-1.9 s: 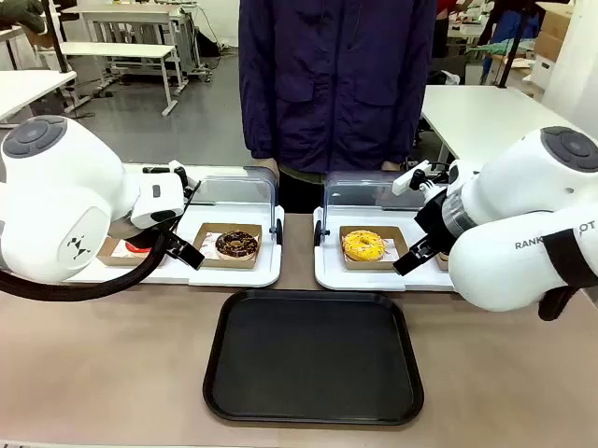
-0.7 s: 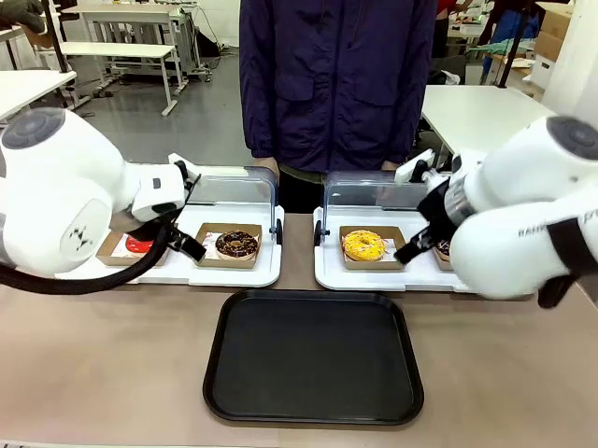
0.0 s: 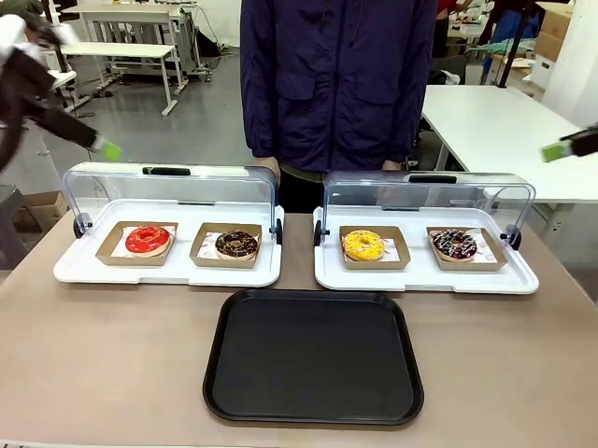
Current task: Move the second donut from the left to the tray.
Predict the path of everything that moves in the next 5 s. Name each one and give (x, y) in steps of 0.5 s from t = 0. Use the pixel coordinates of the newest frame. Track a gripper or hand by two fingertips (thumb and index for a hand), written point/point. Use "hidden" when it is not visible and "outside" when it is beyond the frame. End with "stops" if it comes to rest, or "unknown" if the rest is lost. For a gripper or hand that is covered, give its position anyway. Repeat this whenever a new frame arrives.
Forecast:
robot's left gripper: (119, 157)/(101, 148) (27, 162)/(31, 152) (26, 180)/(34, 165) stops
robot's right gripper: (563, 145)/(543, 154) outside outside outside stops

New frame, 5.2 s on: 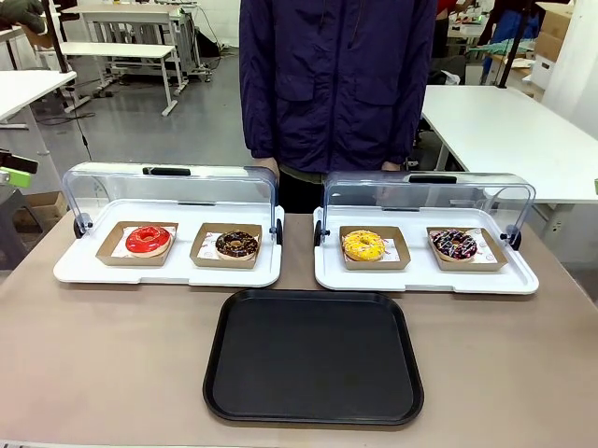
human hand on the left: (278, 187)/(270, 199) (278, 187)/(270, 199) (277, 187)/(270, 199) (262, 167)/(256, 183) (233, 131)/(229, 156) (235, 146)/(232, 174) stops
human hand on the right: (379, 194)/(385, 205) (380, 194)/(386, 205) (380, 194)/(386, 205) (380, 194)/(386, 205) (379, 195)/(385, 205) (379, 194)/(385, 205) (369, 193)/(375, 205) (357, 191)/(363, 203) (365, 192)/(371, 204) (383, 197)/(389, 207) (383, 195)/(389, 206)
robot's left gripper: (28, 181)/(35, 166) (28, 181)/(35, 166) (28, 181)/(35, 166) (28, 181)/(35, 166) (28, 181)/(35, 166) (28, 181)/(35, 166) (28, 181)/(35, 166) (28, 181)/(35, 166) (32, 181)/(40, 165) (93, 181)/(103, 159) (154, 221)/(167, 192)

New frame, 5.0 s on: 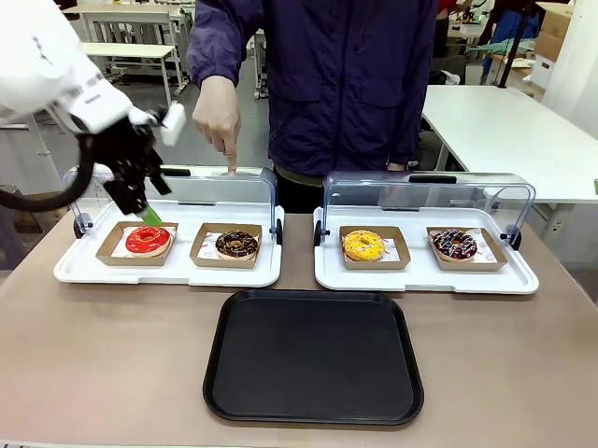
chocolate sprinkle donut in cardboard box: (229, 245) (229, 245) (229, 245) (229, 245) (229, 245) (229, 245) (229, 245) (229, 245) (230, 243) (232, 238) (235, 233)
human hand on the left: (235, 145)/(233, 175) (235, 144)/(233, 175) (235, 144)/(233, 175) (235, 144)/(233, 175) (235, 144)/(233, 175) (236, 144)/(233, 175) (236, 144)/(233, 175) (237, 144)/(233, 175) (237, 144)/(233, 175) (251, 160)/(246, 184) (265, 177)/(259, 193)
robot's left gripper: (154, 221)/(167, 192) (180, 246)/(189, 217) (183, 245)/(191, 216) (187, 258)/(197, 228) (191, 264)/(202, 235) (197, 266)/(207, 237) (203, 263)/(206, 255) (205, 261)/(205, 261) (204, 262)/(205, 261) (205, 261)/(205, 261) (211, 249)/(211, 248)

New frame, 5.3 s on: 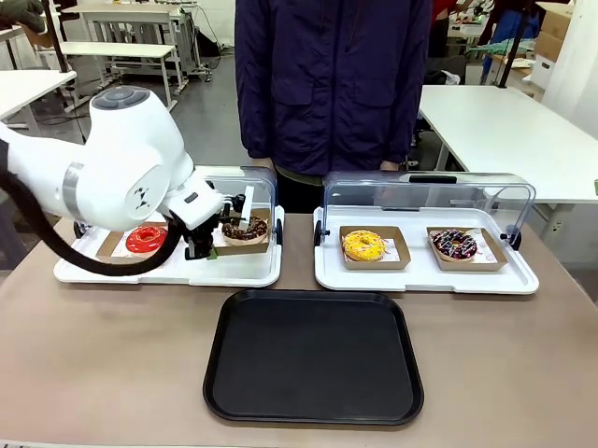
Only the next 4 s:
chocolate sprinkle donut in cardboard box: (236, 231) (237, 249) (240, 251) (289, 272) (299, 296) (310, 321) (315, 331) stops
robot's left gripper: (212, 255)/(213, 254) (209, 277)/(209, 276) (213, 280)/(213, 279) (258, 302)/(258, 301) (279, 341)/(279, 340) (282, 358)/(282, 357) (282, 383)/(285, 343) (289, 376)/(290, 332) (285, 360)/(285, 306)

